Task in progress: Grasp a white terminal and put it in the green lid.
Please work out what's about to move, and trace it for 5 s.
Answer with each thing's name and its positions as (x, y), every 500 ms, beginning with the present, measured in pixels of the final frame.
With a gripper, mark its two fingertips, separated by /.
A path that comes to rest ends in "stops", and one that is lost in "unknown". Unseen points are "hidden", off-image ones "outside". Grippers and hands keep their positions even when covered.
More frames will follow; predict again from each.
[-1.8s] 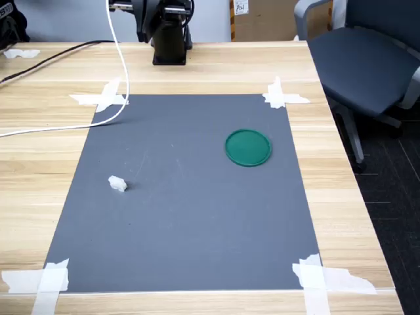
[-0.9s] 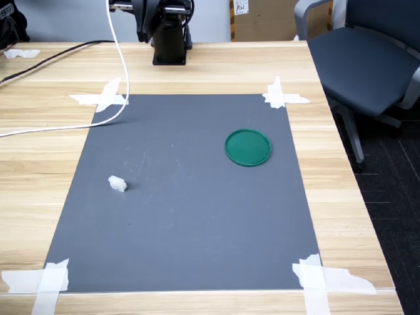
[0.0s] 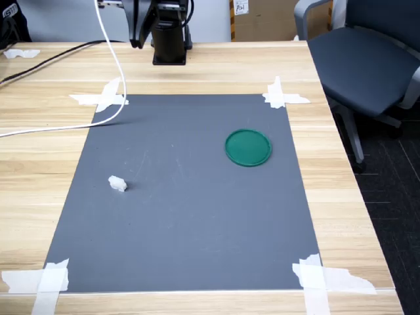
gripper: (140, 48)/(140, 48) (114, 64)/(114, 64) (115, 49)/(115, 49) (89, 40)/(89, 40) (82, 69)/(82, 69) (102, 91)/(102, 91) (105, 92)/(105, 92) (119, 109)/(116, 110) (107, 118)/(69, 140) (78, 113)/(35, 137) (71, 112)/(29, 135)

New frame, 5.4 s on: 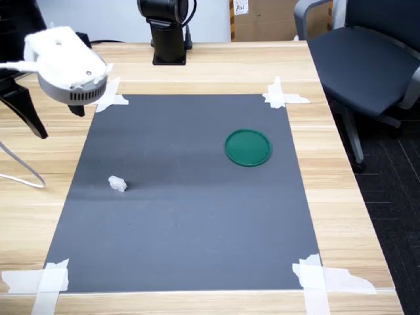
white terminal: (117, 184) (117, 184) (117, 184) (117, 184) (117, 184) (118, 183) (119, 183) (124, 175) (147, 136) (170, 98) (200, 108)
gripper: (80, 114)/(39, 137) (84, 114)/(45, 138) (117, 121)/(91, 146) (115, 149)/(93, 175) (123, 165)/(103, 192) (126, 171)/(109, 194) (127, 175)/(110, 196) (121, 181)/(117, 186) (131, 137)/(126, 142) (167, 100)/(162, 104) (223, 93)/(218, 97)

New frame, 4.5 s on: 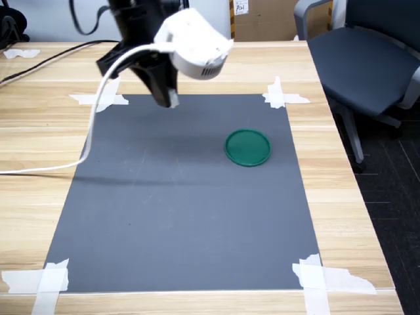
white terminal: (170, 98) (200, 108) (229, 119) (246, 131) (245, 141) stops
gripper: (167, 100)/(162, 104) (223, 93)/(218, 97) (242, 110)/(240, 114) (243, 131)/(241, 135) (244, 137)/(242, 144) (253, 128)/(245, 148) (280, 83)/(270, 98) (207, 61)/(205, 61) (140, 34)/(139, 34) outside (128, 14)/(128, 14)

